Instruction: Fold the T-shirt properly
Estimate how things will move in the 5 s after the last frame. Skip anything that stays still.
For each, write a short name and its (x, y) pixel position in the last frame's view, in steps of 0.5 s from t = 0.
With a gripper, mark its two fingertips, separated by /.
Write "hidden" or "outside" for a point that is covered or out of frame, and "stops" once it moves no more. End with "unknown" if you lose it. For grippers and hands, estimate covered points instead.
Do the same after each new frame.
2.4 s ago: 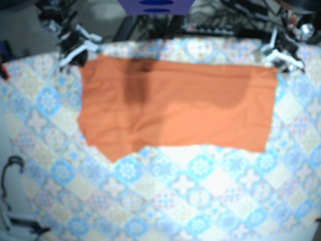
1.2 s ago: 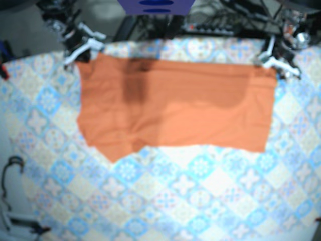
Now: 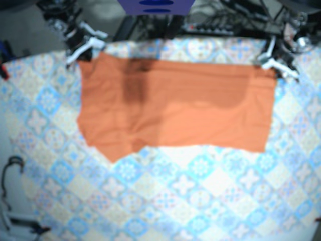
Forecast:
orange T-shirt: (172, 105) (172, 105) (172, 104) (172, 101) (171, 97) (170, 94) (170, 91) stops
robot's left gripper: (281, 75)/(275, 64) (279, 70)/(278, 69) (278, 64)/(277, 63) (279, 60)/(279, 59) (278, 54)/(278, 53) (276, 51)/(276, 50) (275, 44)/(274, 43) (272, 42)/(272, 41) stops
robot's right gripper: (86, 60)/(85, 62) (86, 60)/(85, 62) (86, 55)/(85, 57) (86, 53)/(85, 54) (83, 49)/(83, 50) (82, 45)/(82, 46) (80, 46)/(80, 47) stops

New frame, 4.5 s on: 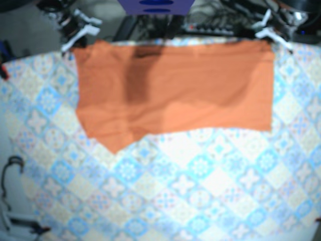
robot's left gripper: (272, 39)/(272, 38) (273, 41)/(272, 40) (275, 45)/(271, 37) (275, 45)/(271, 36) (275, 45)/(271, 36) (275, 44)/(270, 35) (290, 59)/(284, 50) (306, 87)/(297, 79) (308, 149)/(299, 141) (278, 151)/(269, 147) (266, 142)/(258, 143)
robot's right gripper: (80, 48)/(80, 49) (80, 48)/(80, 49) (81, 45)/(79, 51) (81, 44)/(79, 50) (81, 44)/(79, 50) (76, 38)/(73, 46) (66, 40)/(63, 48) (21, 78)/(13, 85) (8, 150)/(0, 156) (40, 166)/(32, 170) (73, 154)/(66, 157)

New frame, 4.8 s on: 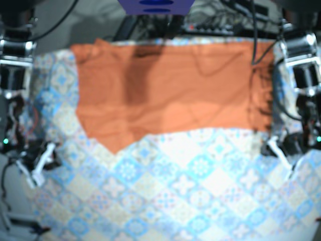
robot's left gripper: (266, 147)/(257, 146) (261, 127)/(254, 129) (268, 118)/(263, 121) (273, 103)/(270, 108) (271, 127)/(268, 133) (273, 124)/(269, 131) (264, 120)/(260, 127) (262, 118)/(258, 125) (260, 119)/(256, 125) (259, 120)/(253, 126) (259, 119)/(253, 125)
robot's right gripper: (64, 157)/(57, 160) (82, 137)/(76, 140) (84, 128)/(78, 132) (90, 129)/(84, 134) (92, 131)/(86, 137) (92, 131)/(86, 136) (93, 132)/(87, 137) (94, 131)/(87, 138) (98, 132)/(89, 139) (106, 123)/(98, 130) (108, 122)/(96, 131)

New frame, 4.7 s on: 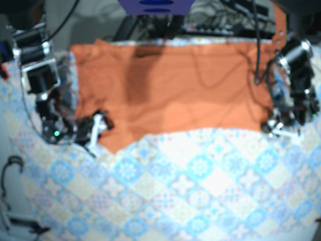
robot's left gripper: (258, 120)/(253, 125) (259, 119)/(253, 125) (259, 119)/(253, 125) (259, 118)/(254, 124) (259, 118)/(254, 124) (259, 117)/(254, 122) (258, 118)/(255, 121) (256, 119)/(255, 119) (256, 116)/(256, 116) (256, 111)/(256, 112) (258, 107)/(257, 108)
robot's right gripper: (112, 122)/(100, 130) (104, 122)/(92, 131) (109, 131)/(97, 139) (113, 130)/(100, 138) (110, 131)/(97, 137) (108, 132)/(101, 135) (105, 133)/(104, 134) (107, 131)/(106, 131) (108, 132)/(108, 132) (107, 130)/(106, 130) (96, 133)/(95, 134)

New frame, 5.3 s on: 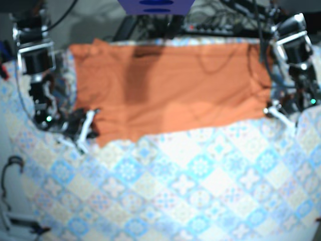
orange T-shirt: (167, 87) (167, 84) (167, 81) (168, 78) (168, 74) (169, 73) (169, 71) (169, 70) stops
robot's left gripper: (262, 109)/(262, 109) (265, 106)/(264, 106) (269, 101)/(268, 101) (268, 95)/(267, 95) (272, 90)/(271, 90) (273, 89)/(273, 89) (272, 84)/(272, 84) (272, 82)/(272, 82) (272, 83)/(272, 82) (272, 84)/(272, 83) (268, 83)/(267, 83)
robot's right gripper: (99, 129)/(98, 130) (87, 128)/(87, 128) (88, 115)/(87, 115) (77, 104)/(76, 105) (78, 97)/(78, 97) (80, 91)/(79, 91) (80, 84)/(80, 85) (82, 77)/(82, 78) (84, 74)/(83, 75) (89, 71)/(89, 72) (90, 66)/(90, 67)

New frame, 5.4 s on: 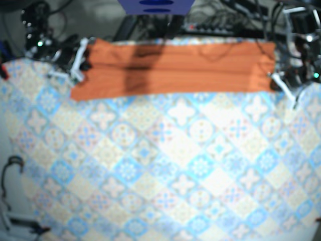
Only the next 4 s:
robot's left gripper: (268, 83)/(267, 82) (268, 83)/(267, 82) (269, 83)/(266, 82) (271, 80)/(264, 79) (275, 79)/(266, 77) (286, 70)/(273, 67) (280, 61)/(267, 59) (293, 55)/(283, 57) (287, 64)/(279, 69)
robot's right gripper: (91, 62)/(90, 63) (94, 62)/(94, 62) (97, 59)/(90, 65) (96, 59)/(87, 66) (73, 70)/(63, 74) (66, 76)/(56, 81) (50, 81)/(40, 85) (45, 74)/(35, 78) (48, 71)/(38, 74)

